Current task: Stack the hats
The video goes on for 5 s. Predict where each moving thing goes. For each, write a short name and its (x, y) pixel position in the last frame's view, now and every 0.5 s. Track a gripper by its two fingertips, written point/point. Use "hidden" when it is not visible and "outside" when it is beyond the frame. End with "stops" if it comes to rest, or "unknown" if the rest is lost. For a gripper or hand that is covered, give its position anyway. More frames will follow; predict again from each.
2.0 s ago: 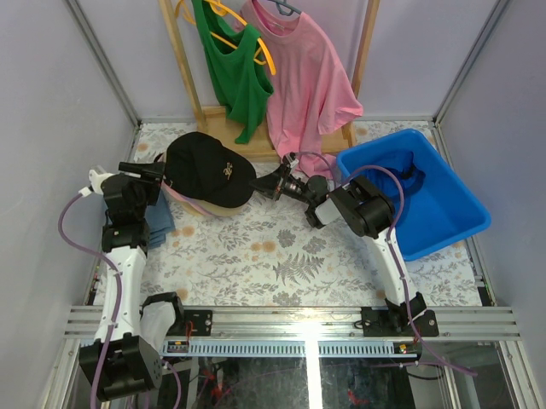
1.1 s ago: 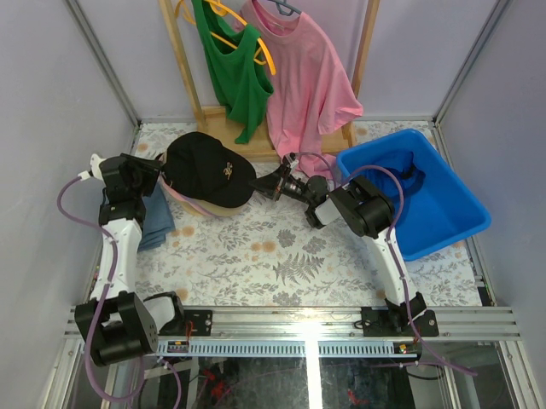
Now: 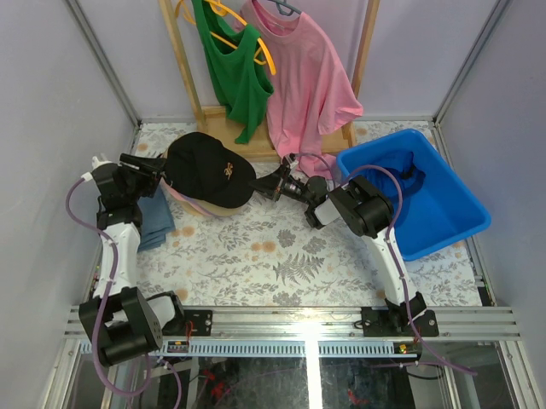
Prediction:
robot's left gripper: (161, 172)/(165, 158) (159, 170)/(162, 161) (158, 167)/(160, 163) (157, 164)/(158, 162) (157, 164)/(158, 161) (156, 170)/(158, 161) (154, 174)/(157, 163) (151, 180)/(154, 164) (155, 175)/(158, 160) (157, 174)/(162, 160) (161, 161)/(171, 149)
robot's right gripper: (248, 184)/(248, 185) (248, 184)/(248, 185) (247, 185)/(247, 185) (245, 191)/(245, 191) (245, 193)/(246, 194) (254, 198)/(255, 202) (254, 194)/(255, 199) (257, 197)/(258, 201) (258, 195)/(259, 199) stops

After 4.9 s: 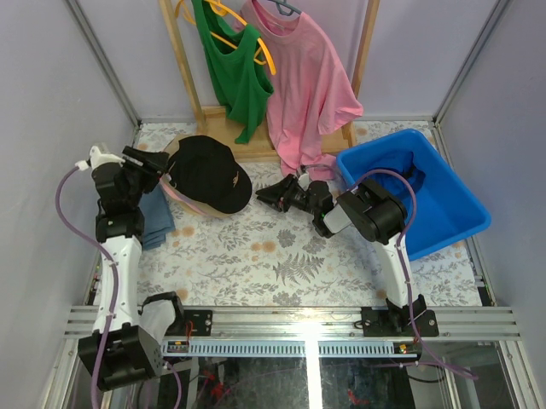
robot's left gripper: (158, 166)/(167, 153) (153, 162)/(167, 149) (153, 160)/(164, 151) (158, 160)/(170, 151) (163, 162)/(176, 154) (165, 161)/(174, 155) (166, 160)/(171, 157) (170, 159)/(172, 158) stops
robot's right gripper: (257, 192)/(258, 196) (257, 191)/(258, 195) (256, 190)/(257, 194) (256, 188)/(257, 193) (255, 188)/(256, 192) (257, 185)/(257, 190) (257, 185)/(257, 189) (257, 185)/(257, 190) (257, 187)/(257, 191) (252, 188)/(253, 194) (247, 188)/(247, 190)

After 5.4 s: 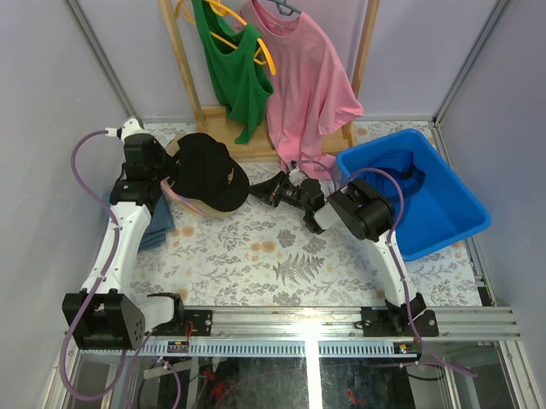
robot's left gripper: (170, 158)/(171, 158) (162, 156)/(163, 155) (146, 153)/(147, 152) (145, 152)/(146, 152) (150, 151)/(151, 151) (152, 151)/(153, 150) (151, 153)/(153, 151) stops
robot's right gripper: (247, 189)/(247, 190) (248, 188)/(248, 188) (249, 184)/(249, 185) (250, 184)/(250, 184) (251, 183)/(251, 183) (252, 187)/(252, 188) (255, 203)/(255, 203) (255, 193)/(256, 198) (251, 184)/(252, 189) (241, 181)/(243, 185) (237, 183)/(239, 188)

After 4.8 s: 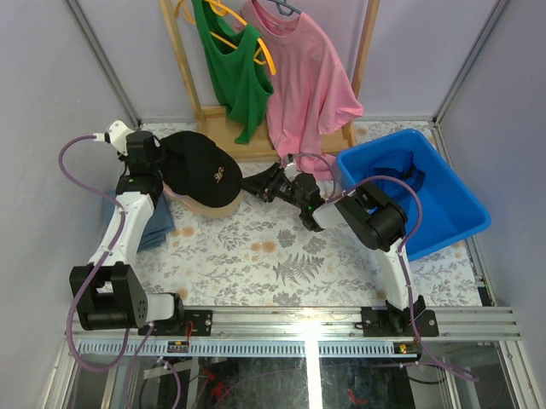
robot's left gripper: (150, 157)/(156, 151) (150, 157)/(156, 151) (149, 157)/(155, 150) (149, 156)/(156, 149) (149, 156)/(156, 148) (149, 156)/(156, 148) (150, 158)/(156, 150) (150, 161)/(157, 152) (150, 164)/(158, 154) (147, 169)/(157, 156) (142, 170)/(153, 155)
robot's right gripper: (240, 181)/(242, 186) (237, 185)/(237, 186) (237, 184)/(237, 184) (237, 190)/(237, 190) (234, 188)/(234, 188) (234, 188)/(234, 188) (236, 181)/(236, 181) (238, 175)/(239, 176) (246, 193)/(250, 197) (253, 195)/(257, 200) (256, 196)/(261, 201)

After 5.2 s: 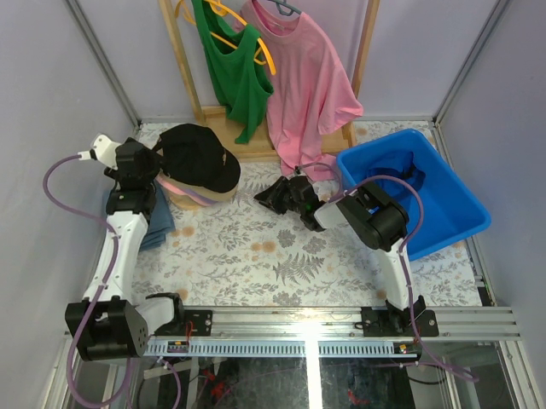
robot's left gripper: (140, 169)/(151, 153) (134, 170)/(146, 153) (138, 167)/(150, 150) (140, 167)/(151, 151) (142, 160)/(152, 145) (148, 161)/(156, 148) (150, 153)/(151, 151) stops
robot's right gripper: (256, 197)/(261, 201) (258, 198)/(262, 202) (258, 197)/(263, 201) (258, 197)/(263, 201) (258, 196)/(263, 200) (258, 196)/(263, 200) (258, 190)/(263, 194) (249, 168)/(252, 172) (244, 167)/(247, 171) (241, 170)/(244, 174) (236, 168)/(239, 172)

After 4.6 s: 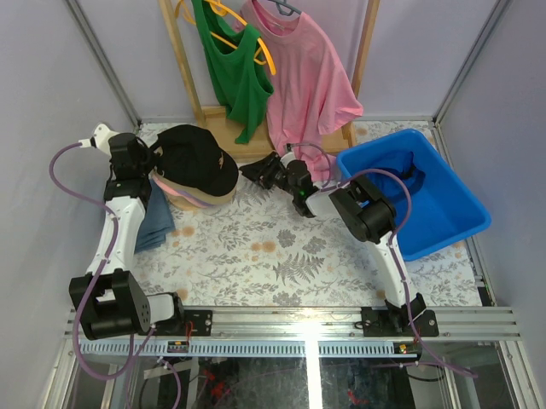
robot's left gripper: (148, 150)/(148, 150) (148, 150)/(149, 150) (149, 150)/(150, 149) (150, 150)/(150, 149) (148, 147)/(148, 146) (143, 141)/(143, 141) (136, 144)/(136, 143) (136, 152)/(137, 151) (140, 150)/(141, 150) (142, 149)/(142, 149) (144, 148)/(145, 147)
robot's right gripper: (240, 169)/(243, 173) (236, 168)/(239, 172) (236, 169)/(239, 173) (234, 172)/(236, 176) (234, 173)/(234, 173) (236, 170)/(236, 170) (235, 169)/(235, 169) (234, 172)/(234, 172) (235, 175)/(235, 175) stops

